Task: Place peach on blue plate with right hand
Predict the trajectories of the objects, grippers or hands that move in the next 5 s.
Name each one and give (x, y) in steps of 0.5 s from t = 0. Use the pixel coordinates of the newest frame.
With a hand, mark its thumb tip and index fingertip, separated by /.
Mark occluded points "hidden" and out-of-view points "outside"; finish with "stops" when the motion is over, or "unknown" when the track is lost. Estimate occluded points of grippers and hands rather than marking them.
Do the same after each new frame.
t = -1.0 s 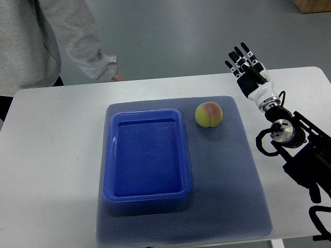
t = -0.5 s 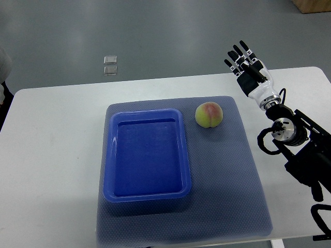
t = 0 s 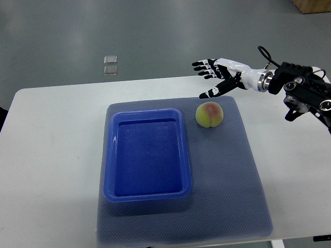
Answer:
yellow-red peach: (209, 115) (209, 115) (209, 115) (207, 114) (211, 67) (201, 48) (143, 107) (151, 134) (153, 138) (155, 139) (152, 139)
right robot hand: (201, 97)/(193, 65) (206, 109)/(195, 80) (212, 120)/(198, 95) (213, 126)/(201, 102) (217, 82)/(204, 55) (210, 66)/(190, 33) (152, 121)/(133, 94) (159, 146)/(142, 124) (160, 140)/(138, 117) (161, 99)/(144, 69) (234, 57)/(233, 28)

